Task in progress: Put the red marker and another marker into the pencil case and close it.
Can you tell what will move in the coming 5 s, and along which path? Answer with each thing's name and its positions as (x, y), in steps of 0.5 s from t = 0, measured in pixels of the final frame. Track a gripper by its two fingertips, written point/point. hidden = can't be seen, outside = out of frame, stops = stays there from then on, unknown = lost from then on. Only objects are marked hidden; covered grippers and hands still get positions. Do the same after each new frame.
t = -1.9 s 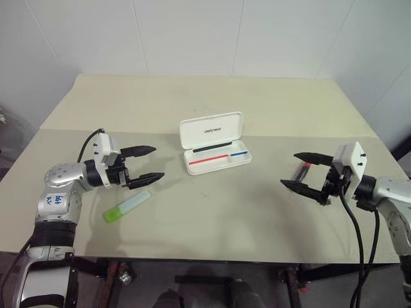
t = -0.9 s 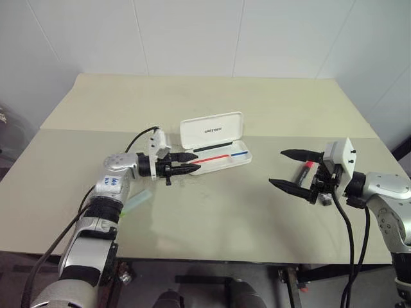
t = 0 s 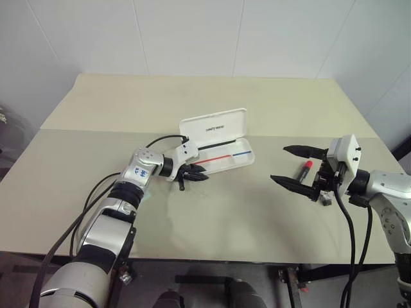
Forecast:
white pencil case: (216, 142) (220, 152) (228, 166) (227, 178) (226, 180) stops
red-capped black marker: (302, 176) (302, 176) (302, 176) (302, 176) (302, 176) (302, 176) (302, 176) (296, 174) (312, 127) (273, 138) (235, 179)
left gripper: (206, 170)/(209, 178) (205, 178)/(207, 182) (207, 193)/(209, 198) (205, 205)/(207, 209) (214, 205)/(214, 219) (203, 182)/(203, 208) (176, 157)/(178, 188) (166, 155)/(171, 184) (169, 157)/(174, 187) (168, 158)/(173, 188) (164, 166)/(168, 195)
right gripper: (283, 148)/(270, 176) (281, 148)/(269, 176) (281, 147)/(268, 175) (279, 149)/(267, 176) (279, 150)/(266, 177) (297, 154)/(276, 167) (308, 164)/(289, 167) (300, 167)/(289, 169) (315, 125)/(306, 129) (275, 135)/(270, 143) (234, 175)/(234, 183)

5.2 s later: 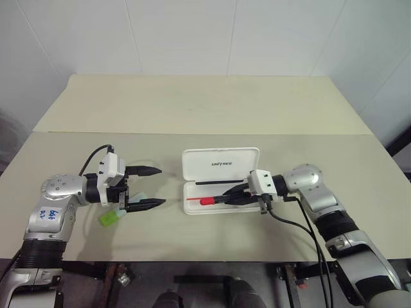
red-capped black marker: (225, 199) (221, 188) (221, 185) stops
green highlighter: (123, 209) (123, 209) (123, 209) (123, 209) (123, 208) (127, 204) (148, 196) (194, 193) (214, 199) (215, 202) (215, 203)
left gripper: (162, 171)/(166, 200) (163, 172)/(168, 201) (157, 174)/(162, 203) (125, 189)/(137, 214) (117, 198)/(130, 216) (128, 195)/(135, 207) (151, 189)/(156, 200) (197, 186)/(199, 199) (216, 192)/(219, 205) (217, 193)/(220, 208) (214, 185)/(217, 213)
right gripper: (222, 194)/(224, 202) (219, 180)/(220, 193) (218, 166)/(221, 197) (231, 157)/(229, 192) (253, 149)/(245, 181) (252, 147)/(243, 179) (255, 149)/(245, 179) (267, 155)/(254, 182) (274, 155)/(258, 182) (278, 154)/(260, 180) (288, 155)/(267, 177)

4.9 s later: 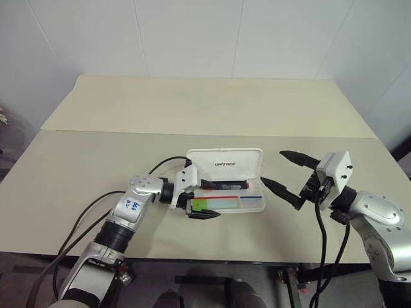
small grey eraser: hidden hidden (324, 198) (323, 200) (284, 172) (265, 182) (251, 192) (245, 200) (247, 202) stops
left gripper: (218, 187)/(221, 214) (198, 179)/(200, 209) (183, 171)/(186, 201) (183, 169)/(186, 199) (184, 169)/(186, 200) (181, 171)/(184, 202) (178, 174)/(181, 205) (177, 175)/(180, 206) (176, 173)/(180, 204) (170, 175)/(171, 189) (172, 171)/(173, 175)
right gripper: (279, 152)/(261, 178) (322, 167)/(293, 172) (333, 184)/(307, 187) (325, 188)/(310, 191) (273, 164)/(269, 169) (254, 176)/(252, 183) (241, 188)/(241, 195) (233, 188)/(235, 209) (246, 176)/(246, 205) (274, 167)/(266, 194) (281, 163)/(270, 189)

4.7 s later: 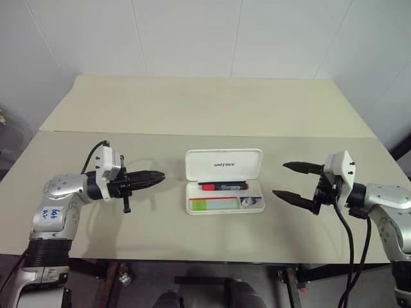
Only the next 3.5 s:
white pencil case: (225, 181) (226, 183) (226, 184) (228, 190) (228, 196) stops
left gripper: (164, 174)/(165, 178) (178, 168)/(178, 172) (191, 163)/(191, 167) (201, 171)/(202, 174) (210, 187)/(210, 190) (208, 193)/(208, 196) (186, 184)/(188, 191) (163, 169)/(168, 185)
right gripper: (283, 165)/(272, 191) (280, 162)/(269, 188) (277, 158)/(265, 184) (279, 160)/(266, 185) (284, 162)/(270, 187) (285, 161)/(270, 185) (283, 159)/(269, 184) (283, 157)/(270, 181)

